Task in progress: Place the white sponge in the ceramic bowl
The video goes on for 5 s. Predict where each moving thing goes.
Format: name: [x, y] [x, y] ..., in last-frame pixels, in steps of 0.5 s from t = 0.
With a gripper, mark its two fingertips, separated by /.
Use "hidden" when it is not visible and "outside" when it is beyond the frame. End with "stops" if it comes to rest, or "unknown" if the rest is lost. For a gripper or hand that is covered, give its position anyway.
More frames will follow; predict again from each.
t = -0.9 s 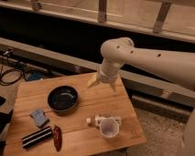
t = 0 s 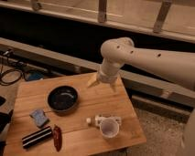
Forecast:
robot's right gripper: [89, 90]/[112, 92] [89, 90]/[112, 92] [89, 90]/[112, 91] [89, 90]/[112, 92] [89, 90]/[112, 92] [87, 90]/[110, 91] [83, 90]/[106, 90] [81, 90]/[104, 90] [75, 90]/[98, 89] [71, 91]/[95, 89] [67, 92]/[91, 89]

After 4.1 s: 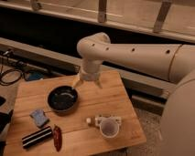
robot's right gripper: [75, 90]/[99, 89] [68, 91]/[92, 89] [65, 92]/[89, 89] [57, 93]/[81, 88] [47, 93]/[72, 87] [39, 95]/[65, 89] [38, 89]/[63, 85] [27, 88]/[52, 83] [17, 94]/[44, 88] [14, 96]/[41, 89] [13, 98]/[40, 90]

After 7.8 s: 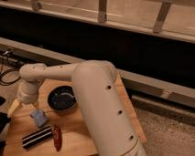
robot's right gripper: [11, 120]/[36, 113] [18, 122]/[43, 116] [14, 122]/[40, 116] [18, 122]/[43, 116] [22, 121]/[45, 114] [23, 122]/[46, 113] [22, 122]/[45, 112] [22, 122]/[45, 112] [23, 123]/[46, 113] [26, 125]/[45, 117] [33, 123]/[39, 120]

